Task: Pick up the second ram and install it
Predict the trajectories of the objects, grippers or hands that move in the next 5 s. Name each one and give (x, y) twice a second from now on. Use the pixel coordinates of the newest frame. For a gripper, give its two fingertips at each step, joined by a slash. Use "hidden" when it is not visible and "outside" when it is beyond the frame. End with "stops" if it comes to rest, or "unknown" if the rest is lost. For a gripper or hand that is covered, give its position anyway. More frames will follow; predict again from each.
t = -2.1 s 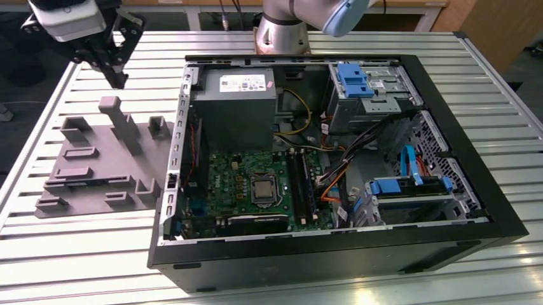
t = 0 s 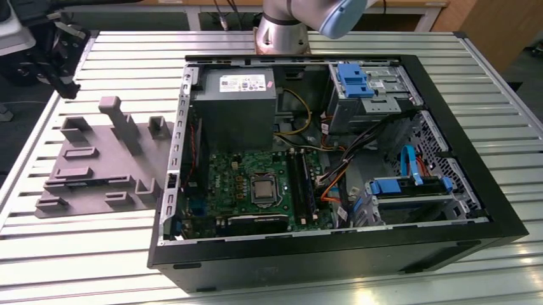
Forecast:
gripper: (72, 103)/(72, 103) (56, 106)/(55, 106) (41, 109)/(40, 109) (35, 110)/(35, 110) stops

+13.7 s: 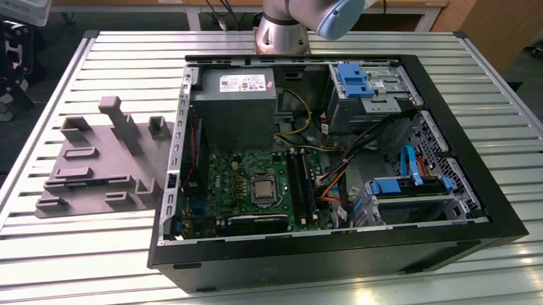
gripper: (26, 118)/(26, 118) (26, 119)/(26, 119) (27, 120)/(27, 121) (28, 122)/(28, 123) (30, 124)/(29, 124) (30, 125)/(30, 125) (30, 125)/(30, 125) (30, 125)/(30, 125) (31, 124)/(30, 126) (32, 122)/(29, 130) (34, 121)/(29, 133)

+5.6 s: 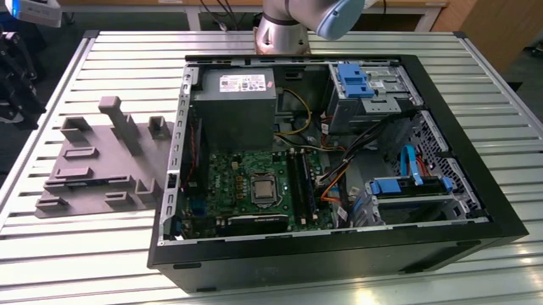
gripper: (37, 123)/(31, 137) (39, 125)/(33, 140) (42, 128)/(37, 144) (45, 131)/(40, 147) (48, 135)/(42, 151) (50, 137)/(44, 153) (50, 137)/(44, 153) (52, 135)/(46, 151) (56, 138)/(51, 153) (59, 141)/(53, 157) (60, 141)/(54, 157)

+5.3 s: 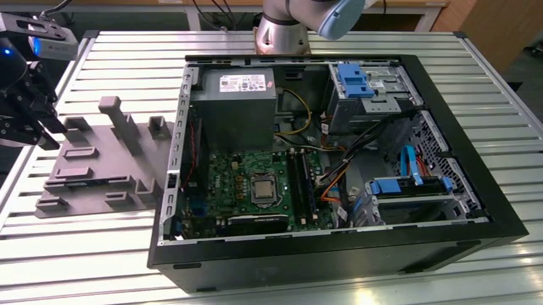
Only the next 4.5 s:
gripper: (60, 141)/(54, 157) (60, 141)/(54, 157) (61, 142)/(55, 158) (64, 146)/(58, 161) (67, 149)/(62, 165) (69, 151)/(63, 167) (69, 151)/(64, 167) (69, 151)/(64, 167) (71, 153)/(65, 168) (73, 155)/(67, 170)

